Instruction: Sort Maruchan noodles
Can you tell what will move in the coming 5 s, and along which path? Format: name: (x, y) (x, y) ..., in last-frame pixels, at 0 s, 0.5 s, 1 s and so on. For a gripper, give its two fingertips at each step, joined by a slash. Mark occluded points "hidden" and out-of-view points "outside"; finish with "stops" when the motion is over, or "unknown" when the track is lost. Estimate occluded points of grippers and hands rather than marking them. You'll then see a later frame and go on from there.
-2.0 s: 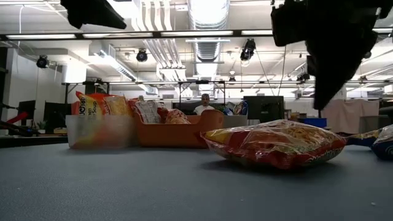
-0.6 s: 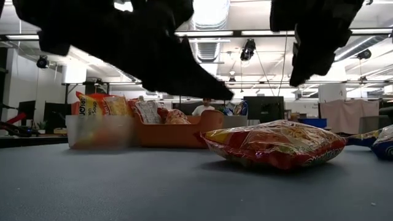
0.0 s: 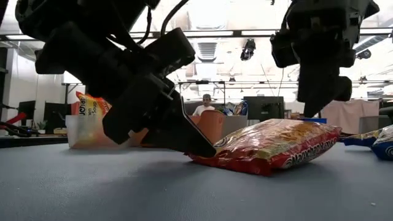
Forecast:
red roast beef ramen packet: (270, 146) (271, 147) (262, 139) (257, 135) (251, 132) (239, 109) (226, 85) (219, 82) (213, 83) (211, 97) (211, 105)
robot's left gripper: (210, 146)/(212, 151) (209, 147)/(211, 153) (208, 149)/(210, 154) (207, 150)/(209, 156) (205, 148)/(207, 154) (190, 116)/(190, 121) (184, 66)/(185, 70) (153, 35)/(155, 40) (137, 43)/(138, 49) stops
robot's right gripper: (304, 103)/(309, 116) (287, 104)/(298, 130) (265, 110)/(273, 150) (249, 99)/(254, 133) (246, 113)/(249, 130) (237, 91)/(238, 98) (228, 70)/(229, 76) (219, 70)/(221, 73) (209, 74)/(211, 75) (206, 96)/(209, 96) (205, 97)/(209, 97)

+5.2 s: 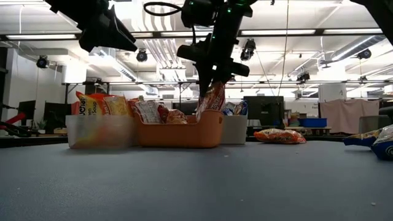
orange chicken ramen packet: (280, 136) (280, 136) (280, 136) (280, 136) (280, 136) (280, 136) (279, 136) (277, 136) (275, 136) (269, 138) (262, 139)
robot's left gripper: (135, 42)/(136, 49) (135, 42)/(136, 48) (135, 42)/(136, 48) (135, 42)/(136, 48) (135, 41)/(136, 48) (136, 40)/(137, 46) (130, 39)/(134, 45) (129, 38)/(134, 44) (129, 39)/(134, 44) (129, 39)/(134, 43) (139, 37)/(144, 39)
robot's right gripper: (203, 96)/(210, 97) (191, 82)/(202, 85) (198, 92)/(199, 92) (204, 103)/(205, 103) (218, 76)/(218, 75) (224, 77)/(225, 77) (258, 102)/(258, 102) (281, 118)/(281, 118) (280, 137)/(280, 137) (281, 139)/(281, 139) (262, 131)/(262, 131)

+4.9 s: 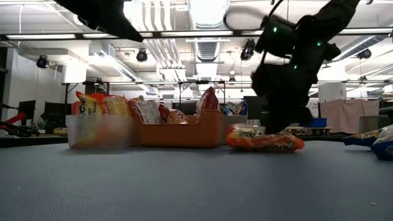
orange chicken ramen packet: (263, 139) (255, 139) (248, 139) (243, 138) (244, 138) (244, 137) (244, 137) (244, 137) (243, 137) (223, 113) (202, 90)
robot's left gripper: (136, 38)/(141, 40) (160, 36)/(160, 31) (195, 78)/(197, 77) (216, 112)/(220, 114) (212, 128)/(214, 131) (208, 134)/(210, 136) (207, 136)/(209, 138) (208, 135)/(210, 138) (208, 135)/(210, 138) (194, 107)/(196, 109) (162, 46)/(163, 47)
robot's right gripper: (268, 138)/(268, 138) (271, 95)/(271, 95) (293, 114)/(293, 115) (305, 125)/(305, 126) (274, 107)/(279, 116) (255, 117)/(265, 131) (245, 118)/(255, 140) (236, 123)/(244, 143) (238, 128)/(243, 141) (233, 120)/(236, 130) (208, 84)/(209, 96)

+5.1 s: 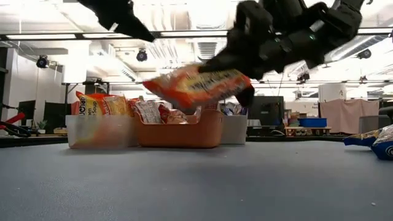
orange chicken ramen packet: (198, 85) (166, 70) (142, 104) (154, 139) (154, 139) (154, 139) (154, 139) (159, 140) (161, 140) (170, 141) (174, 141)
robot's left gripper: (154, 40)/(154, 41) (112, 27)/(114, 28) (99, 29)/(101, 30) (103, 31)/(105, 32) (115, 32)/(117, 33) (137, 73)/(137, 73) (150, 121)/(150, 123) (156, 129)/(156, 131) (152, 112)/(152, 114) (145, 129)/(145, 130) (157, 116)/(157, 117)
robot's right gripper: (200, 74)/(201, 85) (166, 47)/(169, 54) (126, 53)/(131, 54) (136, 69)/(139, 70) (163, 75)/(166, 78) (196, 86)/(196, 91) (205, 94)/(205, 97) (205, 96)/(205, 98) (207, 96)/(207, 99) (206, 96)/(206, 99) (209, 87)/(207, 89)

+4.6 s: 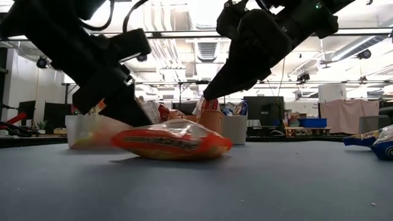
orange chicken ramen packet: (173, 141) (174, 141) (174, 141) (174, 141) (173, 137) (168, 131) (160, 124) (149, 117) (139, 110) (127, 93) (116, 76)
robot's left gripper: (151, 127)/(151, 128) (157, 116)/(157, 117) (149, 123)/(149, 125) (156, 119)/(156, 120) (150, 136)/(151, 137) (145, 142)/(146, 143) (143, 143)/(144, 145) (141, 140)/(142, 141) (128, 95)/(128, 96) (122, 30)/(123, 30) (103, 6)/(105, 7)
robot's right gripper: (206, 95)/(206, 98) (212, 85)/(209, 87) (245, 108)/(227, 101) (241, 127)/(227, 115) (237, 134)/(223, 120) (205, 138)/(197, 118) (182, 135)/(176, 112) (179, 129)/(175, 117) (168, 112)/(167, 107) (154, 76)/(155, 75) (135, 52)/(137, 53)

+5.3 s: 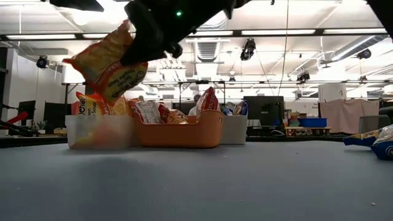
orange chicken ramen packet: (109, 66) (112, 88) (107, 101) (101, 112) (100, 116) (99, 118) stops
robot's left gripper: (101, 9)/(103, 9) (100, 9)/(101, 9) (100, 9)/(101, 9) (100, 9)/(101, 9) (100, 9)/(102, 10) (100, 9)/(102, 10) (100, 9)/(102, 10) (100, 9)/(102, 10) (100, 9)/(102, 10) (107, 3)/(108, 4) outside
robot's right gripper: (126, 61)/(128, 62) (124, 84)/(126, 84) (119, 90)/(125, 90) (103, 72)/(109, 72) (89, 81)/(92, 81) (81, 89)/(82, 89) (80, 95)/(82, 95) (82, 76)/(91, 78) (110, 35)/(116, 39) (116, 19)/(120, 24) (188, 50)/(189, 52)

